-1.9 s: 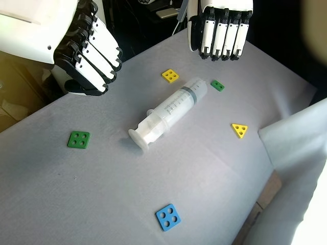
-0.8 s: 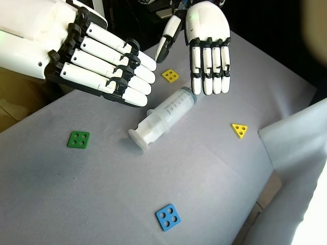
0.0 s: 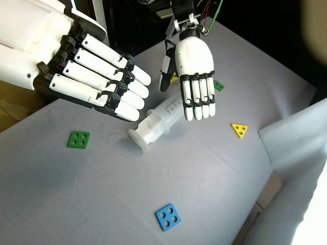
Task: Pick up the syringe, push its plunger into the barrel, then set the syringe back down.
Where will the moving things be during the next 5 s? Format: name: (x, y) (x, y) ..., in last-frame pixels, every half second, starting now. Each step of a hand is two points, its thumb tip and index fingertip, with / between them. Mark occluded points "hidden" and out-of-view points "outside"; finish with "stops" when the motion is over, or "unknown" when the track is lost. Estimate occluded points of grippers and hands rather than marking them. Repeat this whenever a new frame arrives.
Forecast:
large clear plastic syringe: (170, 110) (170, 110) (170, 110) (170, 111) (169, 109) (168, 106) (175, 101) (176, 100) (176, 100) (180, 99) (186, 97)
left robot hand: (105, 38)/(150, 82) (107, 38)/(144, 101) (104, 63)/(127, 140) (99, 62)/(121, 146) (94, 55)/(116, 141) (88, 54)/(111, 142) (76, 79)/(98, 156) (94, 84)/(111, 150) (122, 84)/(131, 140) (143, 87)/(147, 138) (161, 84)/(160, 138)
right robot hand: (162, 91)/(190, 120) (160, 99)/(186, 128) (161, 103)/(186, 132) (163, 104)/(182, 129) (162, 103)/(179, 124) (160, 98)/(176, 122) (169, 91)/(188, 118) (170, 88)/(189, 117) (169, 87)/(188, 116) (172, 87)/(192, 116) (176, 88)/(198, 115)

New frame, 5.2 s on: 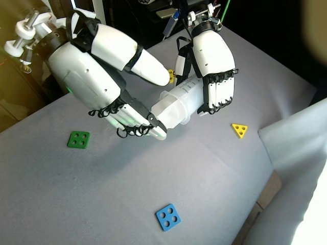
large clear plastic syringe: (189, 96) (196, 92) (198, 91) (185, 93) (171, 96) (166, 98) (165, 104) (165, 111) stops
left robot hand: (169, 81)/(166, 136) (191, 70)/(185, 124) (196, 61)/(192, 114) (156, 68)/(166, 132) (122, 62)/(148, 122) (92, 58)/(130, 104) (75, 59)/(119, 94) (77, 61)/(120, 91) (76, 61)/(120, 90) (75, 62)/(115, 91) (72, 63)/(103, 92)
right robot hand: (178, 88)/(201, 114) (181, 88)/(203, 113) (182, 88)/(204, 112) (170, 87)/(186, 114) (157, 91)/(170, 116) (153, 94)/(165, 117) (153, 98)/(165, 122) (141, 95)/(170, 129) (121, 76)/(171, 127) (128, 54)/(169, 108) (146, 38)/(174, 75)

